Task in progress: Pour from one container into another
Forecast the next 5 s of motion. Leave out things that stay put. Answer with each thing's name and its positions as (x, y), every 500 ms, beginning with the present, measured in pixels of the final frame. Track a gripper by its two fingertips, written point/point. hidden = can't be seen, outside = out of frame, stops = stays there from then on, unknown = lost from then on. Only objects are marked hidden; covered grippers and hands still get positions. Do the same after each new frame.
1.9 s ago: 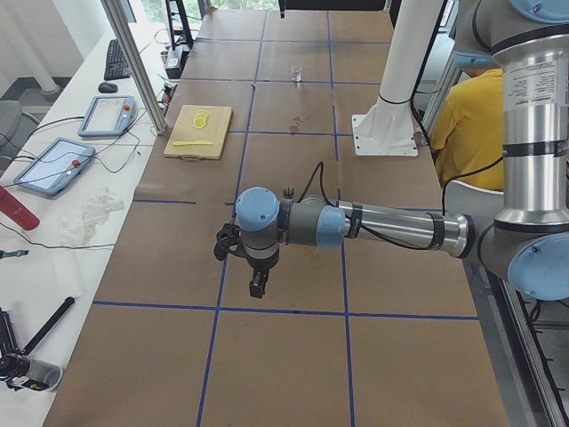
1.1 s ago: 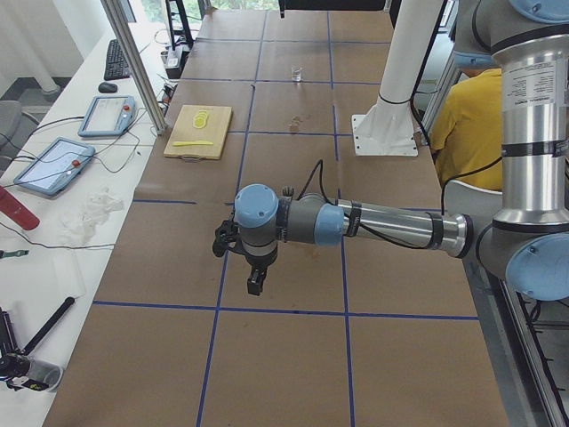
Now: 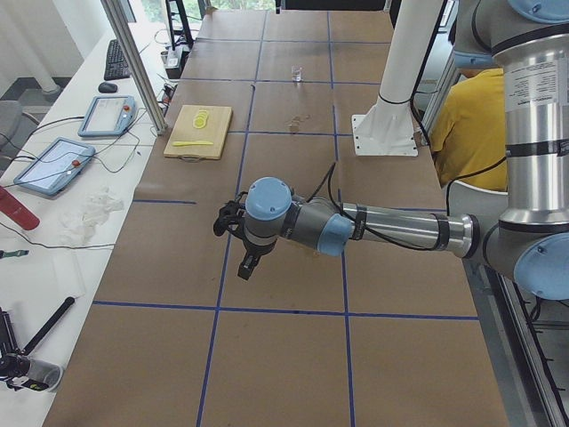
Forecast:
robot's left gripper: (248, 273)/(263, 246) (250, 243)/(267, 219) (258, 214)/(274, 194) (269, 203)/(284, 183) (272, 193)/(284, 172) (284, 197)/(293, 177) (293, 203)/(300, 183) (292, 206)/(298, 187) (292, 205)/(298, 187) (290, 206)/(296, 187) (283, 209)/(288, 191)

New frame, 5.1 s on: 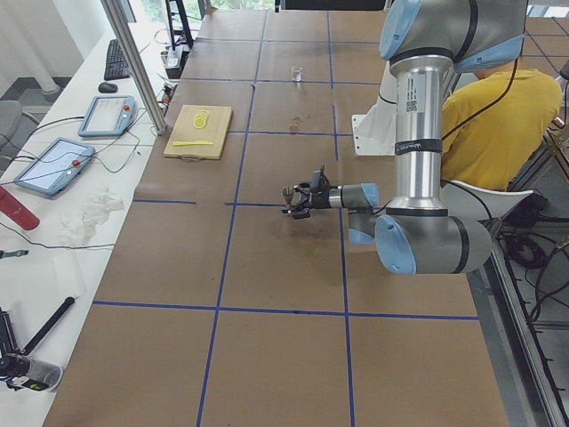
steel jigger: (288, 201) (287, 200) (287, 199) (286, 198) (287, 188) (288, 168) (289, 144) (288, 131) (285, 126) (282, 124) (278, 121)
robot's left gripper: (282, 210)/(287, 192) (282, 212)/(287, 194) (281, 207)/(284, 198) (281, 203)/(282, 199) (282, 192)/(283, 188) (283, 172)/(285, 169) (283, 144)/(285, 141) (280, 131)/(283, 128) (275, 125)/(277, 122) stops
robot's right gripper: (276, 14)/(276, 9) (276, 14)/(275, 8) (276, 14)/(275, 8) (275, 14)/(275, 8) (274, 14)/(274, 8) (272, 13)/(271, 7) (272, 16)/(269, 11) (276, 31)/(275, 28) (292, 55)/(290, 50) (301, 67)/(300, 60) (302, 70)/(302, 61)

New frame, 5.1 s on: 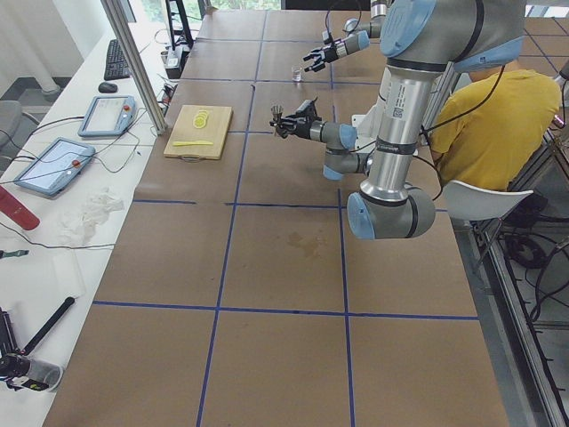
small clear glass cup: (297, 75) (297, 75) (297, 75) (297, 75) (297, 75) (297, 75) (297, 75) (297, 75) (296, 74) (291, 71) (287, 68)
robot's right gripper: (302, 71)/(301, 61) (301, 74)/(301, 64) (301, 77)/(301, 67) (298, 78)/(299, 68) (296, 79)/(296, 69) (295, 80)/(296, 70) (294, 81)/(294, 70) (292, 81)/(293, 71) (290, 79)/(291, 73) (288, 77)/(288, 71) (281, 72)/(281, 66)

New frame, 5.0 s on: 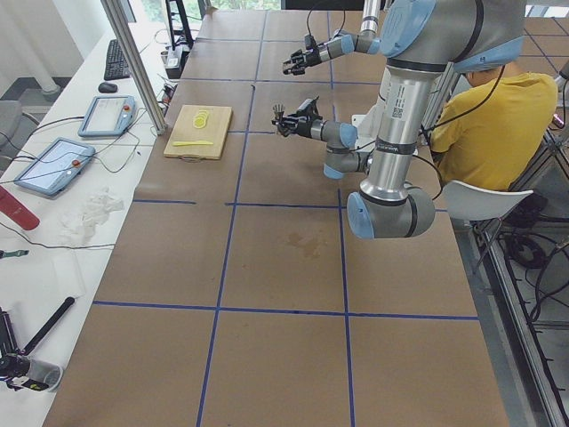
steel jigger: (279, 119) (278, 114) (277, 109) (279, 105) (279, 103) (278, 101) stops
robot's left gripper: (272, 122)/(275, 120) (271, 118)/(274, 115) (272, 110)/(276, 108) (273, 108)/(276, 105) (272, 105)/(276, 103) stops
robot's right gripper: (281, 72)/(281, 66) (275, 72)/(274, 65) (274, 70)/(272, 62) stops

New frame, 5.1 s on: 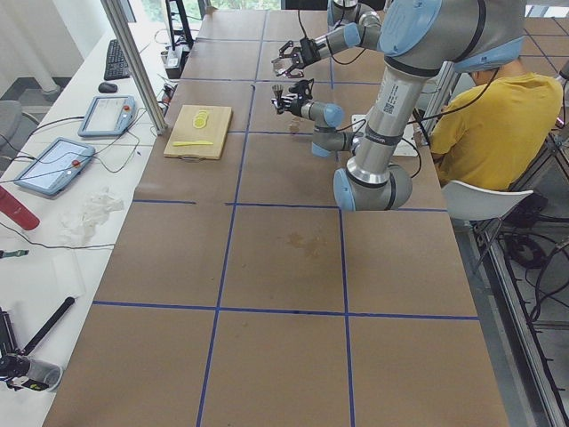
steel jigger: (278, 98) (278, 98) (278, 98) (278, 97) (278, 97) (279, 97) (279, 97) (280, 96) (280, 95) (277, 100) (275, 110)
robot's right gripper: (273, 74)/(269, 62) (273, 73)/(269, 62) (273, 73)/(268, 61) (272, 72)/(268, 60) (272, 72)/(268, 60) (272, 72)/(267, 60) (272, 71)/(267, 59) (271, 71)/(268, 60) (270, 67)/(268, 58) (271, 62)/(270, 56) (275, 61)/(275, 56)

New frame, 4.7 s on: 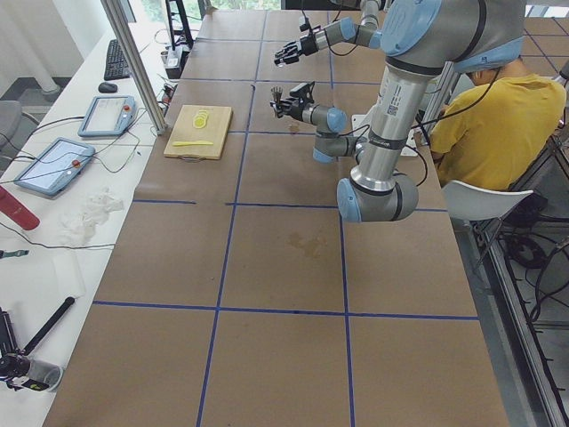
steel jigger: (276, 101) (275, 121) (278, 172) (281, 209) (283, 227) (288, 234) (293, 235) (298, 236) (300, 235) stops
robot's left gripper: (271, 105)/(274, 102) (268, 123)/(271, 121) (271, 178)/(274, 174) (274, 219)/(276, 215) (276, 229)/(278, 224) (280, 238)/(281, 234) (288, 237)/(290, 233) (291, 239)/(292, 235) (294, 238)/(295, 234) stops

